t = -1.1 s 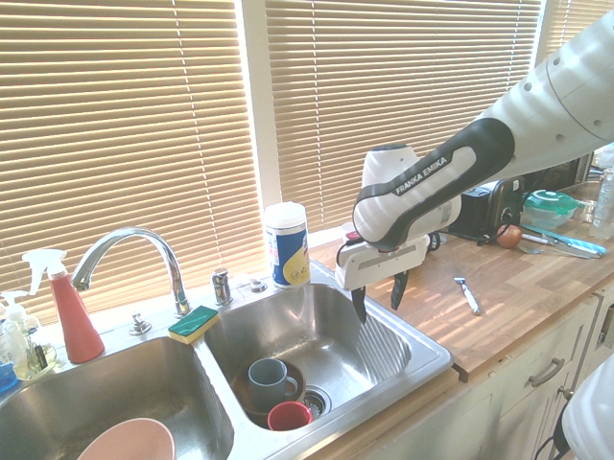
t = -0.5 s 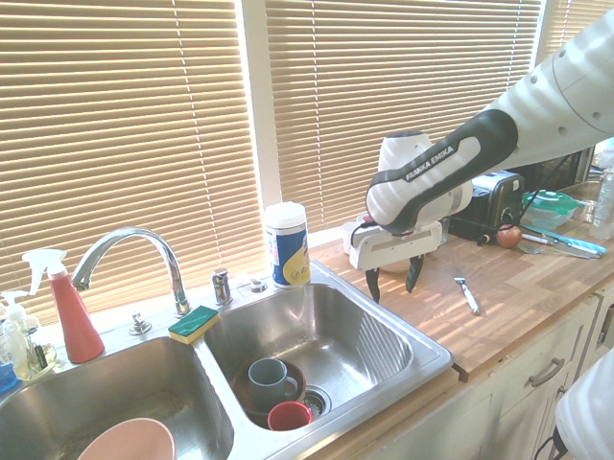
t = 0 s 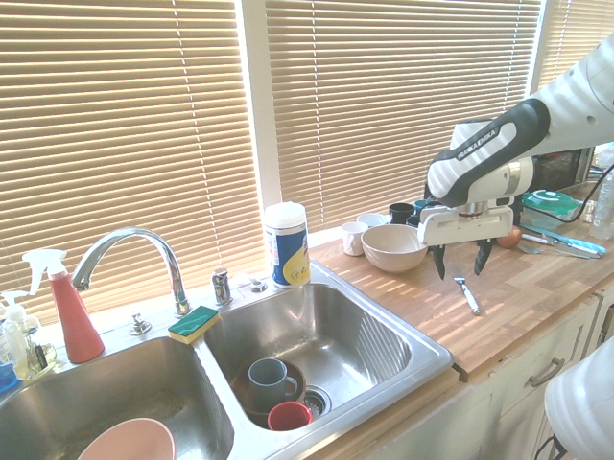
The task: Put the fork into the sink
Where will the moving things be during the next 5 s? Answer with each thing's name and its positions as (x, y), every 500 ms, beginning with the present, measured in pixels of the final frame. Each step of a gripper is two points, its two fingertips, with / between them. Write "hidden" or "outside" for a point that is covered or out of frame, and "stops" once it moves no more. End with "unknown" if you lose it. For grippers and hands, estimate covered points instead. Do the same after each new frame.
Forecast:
silver fork: (468, 295) (468, 295) (468, 295) (467, 295) (461, 296) (440, 285) (399, 269) (345, 303) (335, 342) (339, 368) (342, 377)
robot gripper: (442, 279)/(477, 274) (454, 295)/(487, 292) (452, 302)/(484, 299) (451, 303)/(473, 301) (455, 302)/(468, 300) (440, 291)/(448, 289) (399, 275)/(407, 272) (345, 309)/(352, 305) (335, 347)/(342, 342) (339, 373)/(346, 368) (343, 384)/(349, 379)

